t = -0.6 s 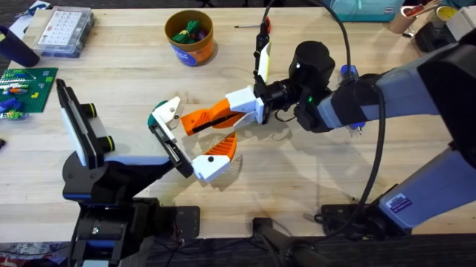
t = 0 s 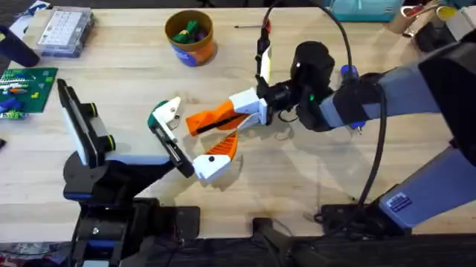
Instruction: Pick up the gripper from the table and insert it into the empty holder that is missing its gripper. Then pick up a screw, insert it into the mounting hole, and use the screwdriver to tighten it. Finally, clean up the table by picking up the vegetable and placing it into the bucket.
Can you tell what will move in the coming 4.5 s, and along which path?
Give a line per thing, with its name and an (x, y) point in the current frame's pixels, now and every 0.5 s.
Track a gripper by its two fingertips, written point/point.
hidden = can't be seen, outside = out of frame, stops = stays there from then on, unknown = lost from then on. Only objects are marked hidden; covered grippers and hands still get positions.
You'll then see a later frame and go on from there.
orange gripper finger piece: (205, 121) (202, 118) (198, 115) (195, 114) (194, 114) stops
robot's left gripper: (212, 106)/(239, 134) (213, 106)/(239, 134) (213, 106)/(239, 134) (212, 105)/(239, 134) (212, 105)/(239, 133) (212, 105)/(239, 133) (212, 107)/(238, 135) (217, 111)/(242, 141) (220, 114)/(243, 145) (220, 114)/(243, 145)
robot's right gripper: (218, 121)/(218, 121) (218, 118)/(218, 118) (215, 115)/(215, 115) (211, 116)/(211, 116) (210, 115)/(210, 115) (210, 115)/(210, 115) (206, 112)/(206, 112) (200, 112)/(200, 112) stops

